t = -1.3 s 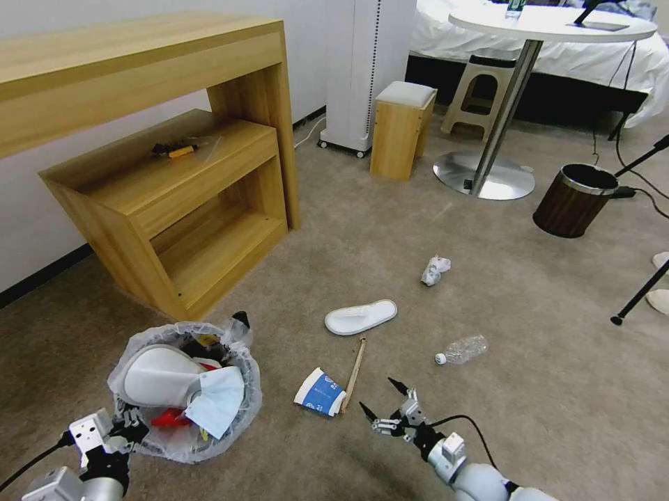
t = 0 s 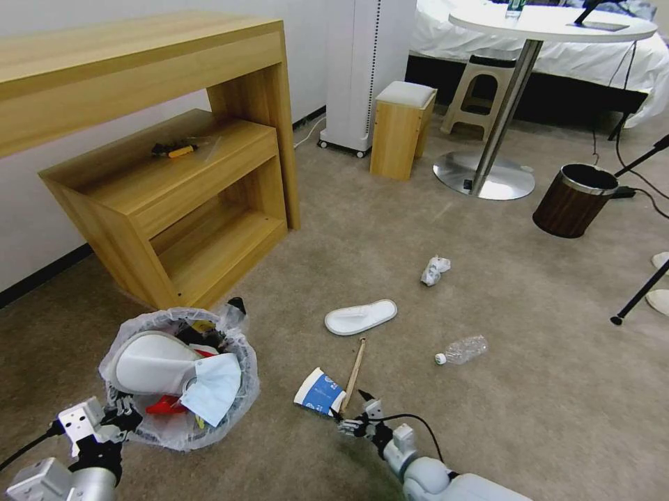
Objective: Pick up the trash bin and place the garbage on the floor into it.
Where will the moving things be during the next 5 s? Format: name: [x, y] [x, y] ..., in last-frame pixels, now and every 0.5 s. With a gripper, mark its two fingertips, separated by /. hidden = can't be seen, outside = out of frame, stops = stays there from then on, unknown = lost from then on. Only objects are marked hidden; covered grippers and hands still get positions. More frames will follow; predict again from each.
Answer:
trash bin with plastic liner: [180, 377] [181, 375] [182, 372] [183, 371] [186, 370] [188, 368] [190, 367] [192, 368] [190, 373] [188, 378] [190, 387]
blue and white paper cup: [320, 393] [319, 393] [319, 393] [319, 393] [318, 394] [315, 394] [309, 391] [302, 391] [304, 391] [313, 385] [322, 368]
robot's left gripper: [130, 381]/[131, 380] [129, 376]/[129, 375] [131, 376]/[131, 376] [133, 373]/[133, 373] [136, 372]/[136, 372] [138, 369]/[138, 369] [139, 367]/[140, 367] [142, 368]/[142, 368] [141, 373]/[141, 373] [138, 380]/[138, 380] [136, 393]/[137, 393]
robot's right gripper: [358, 392]/[329, 410] [346, 400]/[317, 415] [351, 399]/[321, 413] [348, 399]/[318, 412] [347, 401]/[318, 414] [340, 403]/[317, 414] [328, 404]/[318, 409] [321, 402]/[319, 404] [321, 402]/[321, 402] [332, 397]/[332, 397] [350, 379]/[350, 379]

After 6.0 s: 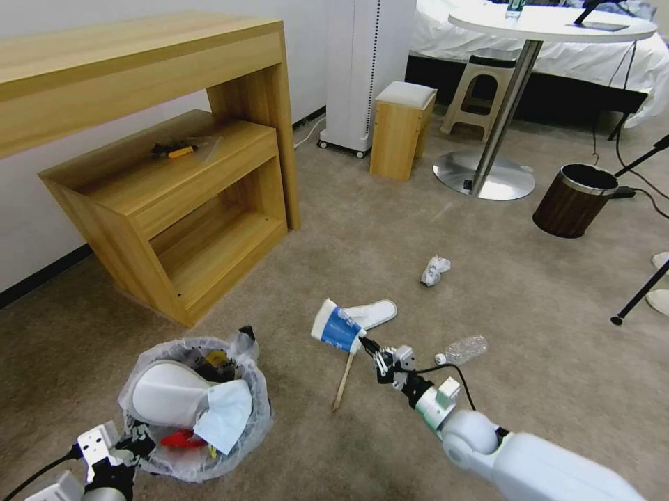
trash bin with plastic liner: [195, 407] [194, 405] [200, 408] [200, 406] [201, 402] [206, 400] [208, 399] [203, 395] [198, 392] [195, 387] [193, 383]
blue and white paper cup: [338, 327] [301, 295] [272, 295] [208, 335] [170, 372] [182, 390] [193, 397] [189, 395] [185, 394] [182, 391] [181, 388]
robot's left gripper: [148, 412]/[148, 412] [145, 410]/[145, 410] [150, 409]/[150, 409] [150, 409]/[151, 409] [151, 404]/[151, 404] [156, 401]/[156, 401] [161, 402]/[161, 402] [157, 408]/[158, 407] [150, 399]/[150, 399] [143, 389]/[143, 389] [143, 386]/[143, 386]
robot's right gripper: [359, 335]/[359, 336] [330, 305]/[330, 305] [305, 302]/[305, 303] [236, 328]/[236, 328] [219, 363]/[219, 364] [231, 374]/[231, 374] [236, 360]/[231, 387] [237, 331]/[222, 392] [297, 243]/[266, 282] [386, 254]/[354, 273] [422, 303]/[390, 318]

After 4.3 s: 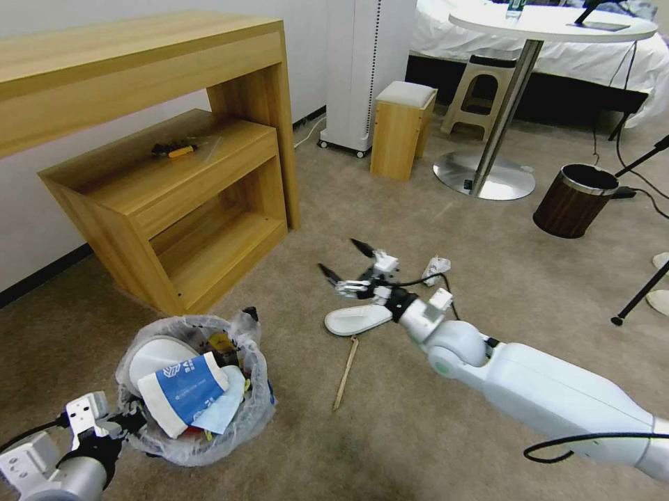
robot's right gripper: [356, 243]/[324, 267] [418, 284]/[385, 300] [420, 322]/[389, 338] [421, 343]/[391, 359] [407, 376]/[378, 392] [383, 391]/[355, 410] [363, 386]/[334, 404] [353, 392]/[323, 408] [358, 393]/[327, 407] [357, 394]/[326, 406] [352, 389]/[320, 401]

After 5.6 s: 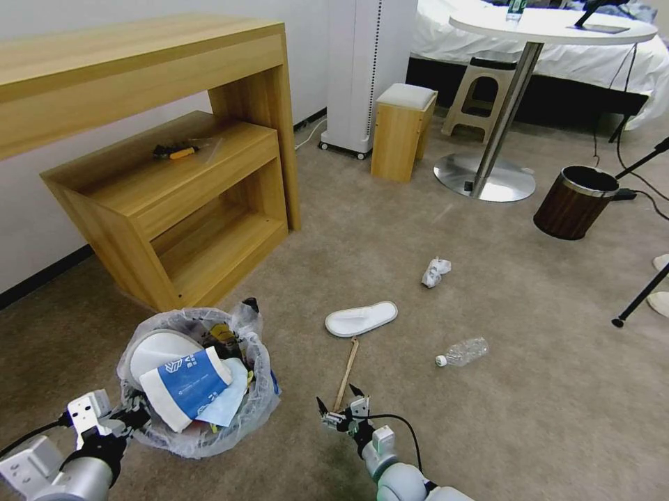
trash bin with plastic liner: [198, 381] [196, 379] [196, 384] [192, 391] [184, 397] [182, 395] [180, 392] [179, 391] [182, 390] stops
blue and white paper cup: [185, 387] [184, 386] [182, 392] [175, 398] [167, 404] [165, 401] [163, 398] [163, 396] [167, 395] stops
robot's left gripper: [149, 386]/[150, 386] [148, 386]/[148, 386] [145, 394]/[145, 394] [140, 406]/[140, 406] [131, 415]/[131, 415] [130, 413]/[131, 413] [124, 402]/[125, 402] [129, 400]/[129, 400] [132, 398]/[132, 398] stops
robot's right gripper: [351, 391]/[318, 405] [364, 401]/[333, 416] [371, 404]/[340, 420] [380, 400]/[350, 417] [377, 395]/[347, 413] [365, 405]/[336, 423] [379, 396]/[349, 413] [356, 403]/[326, 419] [351, 405]/[320, 420] stops

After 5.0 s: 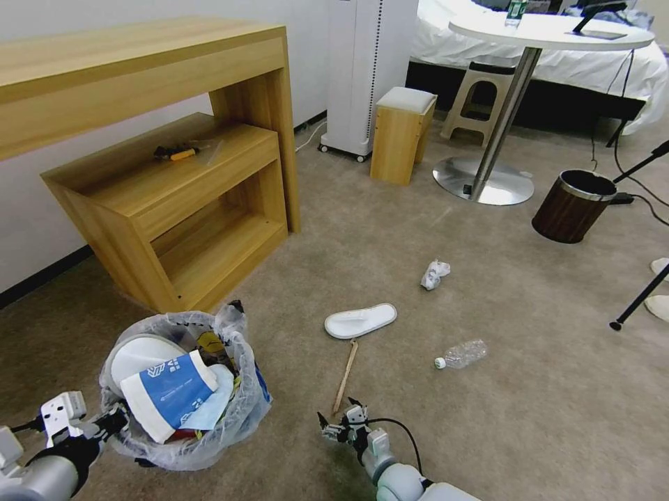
robot's right gripper: [348, 406]/[318, 421] [351, 404]/[321, 419] [353, 403]/[323, 417] [349, 402]/[320, 416] [346, 399]/[317, 412] [351, 402]/[322, 416] [350, 408]/[324, 425] [368, 386]/[346, 407] [354, 384]/[332, 406] [349, 386]/[326, 407] [348, 386]/[325, 407]

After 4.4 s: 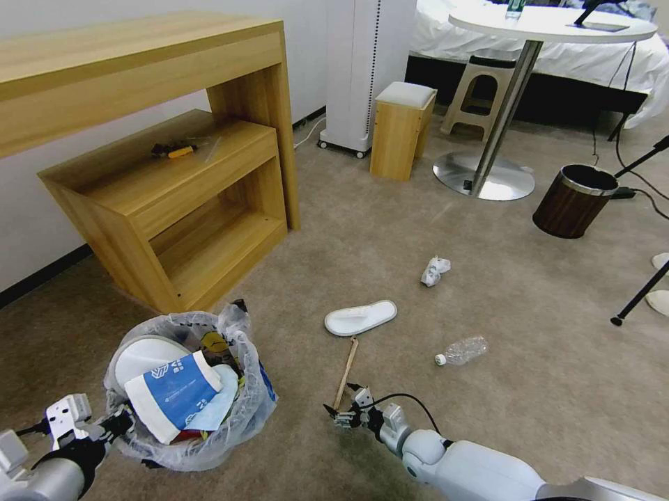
wooden stick: [346, 374] [346, 374] [346, 374] [346, 374] [346, 374] [346, 374] [345, 372] [339, 371] [324, 374] [325, 375] [347, 372]
robot's right gripper: [348, 386]/[325, 407] [349, 386]/[327, 407] [345, 387]/[323, 408] [347, 387]/[325, 408] [346, 390]/[324, 410] [344, 392]/[326, 409] [341, 395]/[329, 406] [342, 398]/[332, 406] [341, 400]/[339, 402] [344, 401]/[342, 403] [372, 398]/[372, 398]

